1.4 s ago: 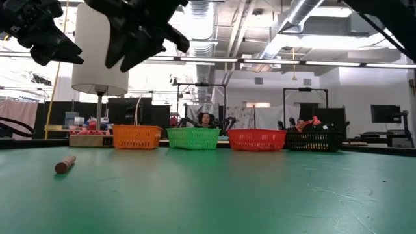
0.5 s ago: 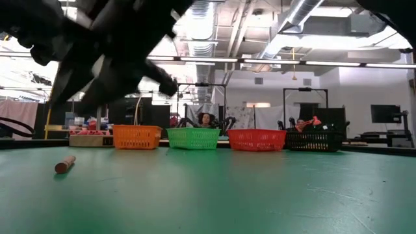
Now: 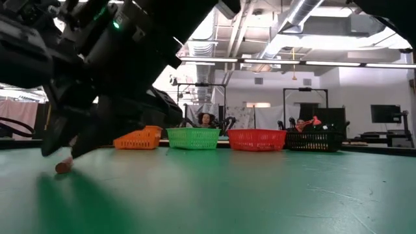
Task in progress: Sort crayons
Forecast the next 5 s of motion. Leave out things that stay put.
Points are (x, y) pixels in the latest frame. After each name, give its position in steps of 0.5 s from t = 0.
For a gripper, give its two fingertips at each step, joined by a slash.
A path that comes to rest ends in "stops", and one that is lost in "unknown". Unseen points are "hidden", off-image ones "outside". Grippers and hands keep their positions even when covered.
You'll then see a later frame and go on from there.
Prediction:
brown crayon: (65, 164) (69, 163) (73, 162) (83, 159) (93, 139) (105, 123) (121, 117) (138, 111) hidden hidden hidden
robot's right gripper: (51, 146)/(74, 148) (68, 178)/(81, 178) (75, 175)/(76, 175) (79, 155)/(79, 155) (96, 148)/(96, 148) (114, 109)/(114, 109) (137, 102)/(137, 102) (140, 105)/(140, 105) (138, 107)/(144, 109) (127, 78)/(133, 82) (179, 3)/(180, 10)

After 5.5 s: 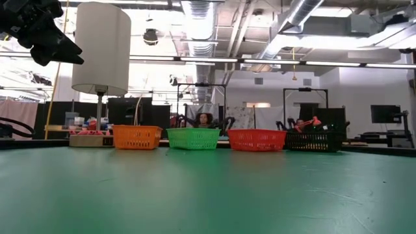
robot's right gripper: outside outside (328, 5)/(324, 14) (339, 21)/(334, 29) (334, 47)/(331, 54) (334, 54)/(331, 60) (334, 55)/(331, 60) stops

